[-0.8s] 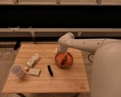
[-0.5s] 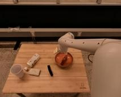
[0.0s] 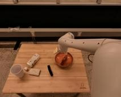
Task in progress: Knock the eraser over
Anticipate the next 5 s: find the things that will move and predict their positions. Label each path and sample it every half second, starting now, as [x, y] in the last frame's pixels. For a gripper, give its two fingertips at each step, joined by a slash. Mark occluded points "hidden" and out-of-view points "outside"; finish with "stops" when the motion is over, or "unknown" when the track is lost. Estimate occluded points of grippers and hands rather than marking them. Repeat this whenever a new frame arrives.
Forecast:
black eraser with orange label: [50, 71] [50, 71] [50, 71] [50, 71] [50, 71] [50, 71] [50, 71] [50, 71] [49, 71] [46, 74] [44, 76]
robot's right gripper: [54, 54]/[66, 53] [54, 54]/[66, 53] [54, 54]/[66, 53] [54, 54]/[66, 53] [54, 54]/[66, 53] [57, 59]/[69, 57] [58, 63]/[70, 62] [54, 66]/[67, 64] [50, 67]/[62, 64] [48, 69]/[61, 65] [49, 66]/[62, 63]

